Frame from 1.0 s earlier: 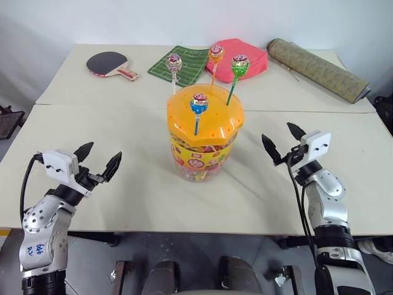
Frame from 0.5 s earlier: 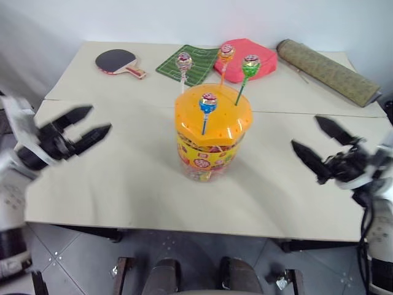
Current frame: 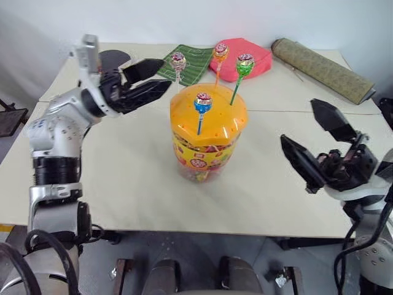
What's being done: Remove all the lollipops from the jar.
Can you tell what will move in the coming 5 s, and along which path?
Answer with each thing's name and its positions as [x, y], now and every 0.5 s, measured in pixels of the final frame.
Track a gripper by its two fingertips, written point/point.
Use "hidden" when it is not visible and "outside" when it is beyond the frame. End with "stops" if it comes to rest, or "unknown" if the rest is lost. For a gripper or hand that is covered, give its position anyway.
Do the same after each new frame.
white lollipop: [178, 70] [182, 68] [126, 132] [97, 166] [95, 167] [91, 169] [95, 168] [87, 173] [90, 170] [92, 170] [88, 172]
blue lollipop: [202, 111] [206, 111] [206, 111] [208, 111] [207, 111] [203, 109] [207, 104] [137, 72] [124, 181] [131, 179] [124, 181]
green lollipop: [241, 76] [246, 76] [246, 76] [249, 75] [247, 75] [241, 74] [245, 73] [231, 74] [239, 74] [242, 74] [237, 74]
orange lollipop: [219, 63] [223, 63] [223, 63] [226, 62] [224, 61] [219, 61] [206, 61] [209, 62] [217, 61] [220, 62] [215, 62]
left gripper: [165, 61]/[172, 82] [184, 69]/[187, 71] [128, 130]/[130, 131] [103, 146]/[106, 154] [107, 108]/[113, 131] [220, 97]/[219, 134] [216, 112]/[217, 117] [145, 71]/[147, 74] [125, 180]/[128, 183] [108, 103]/[121, 126] [112, 106]/[120, 130]
right gripper: [311, 100]/[281, 135] [291, 104]/[262, 140] [256, 126]/[248, 170] [258, 136]/[255, 181] [294, 122]/[281, 165] [301, 136]/[285, 180] [303, 136]/[286, 181] [270, 130]/[264, 182] [250, 147]/[253, 191] [252, 78]/[236, 109] [228, 87]/[222, 96]

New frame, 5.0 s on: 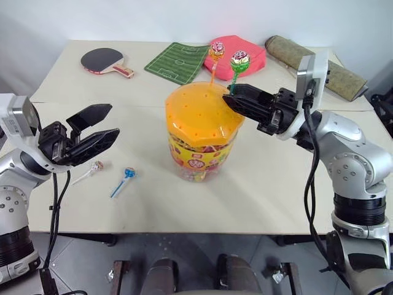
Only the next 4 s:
white lollipop: [88, 172] [88, 173] [84, 174] [82, 175] [82, 175] [82, 175] [83, 175] hidden [82, 176]
blue lollipop: [124, 181] [124, 182] [119, 184] [117, 185] stops
green lollipop: [237, 74] [319, 104] [323, 142] [308, 162] [305, 168] stops
orange lollipop: [215, 62] [215, 62] [207, 60] [202, 59] [202, 59] [210, 43] [245, 50] [306, 125] [309, 154]
left gripper: [112, 106]/[120, 130] [126, 135]/[128, 171] [122, 134]/[124, 168] [108, 119]/[115, 147] [103, 111]/[112, 135] [105, 105]/[114, 131] [113, 112]/[121, 142] [129, 143]/[132, 179] [122, 153]/[131, 184]
right gripper: [228, 87]/[222, 96] [314, 113]/[312, 116] [313, 116]/[308, 124] [285, 78]/[273, 96] [227, 57]/[212, 77] [205, 42]/[194, 51] [237, 50]/[233, 53] [301, 130]/[298, 133] [306, 146]/[303, 164]

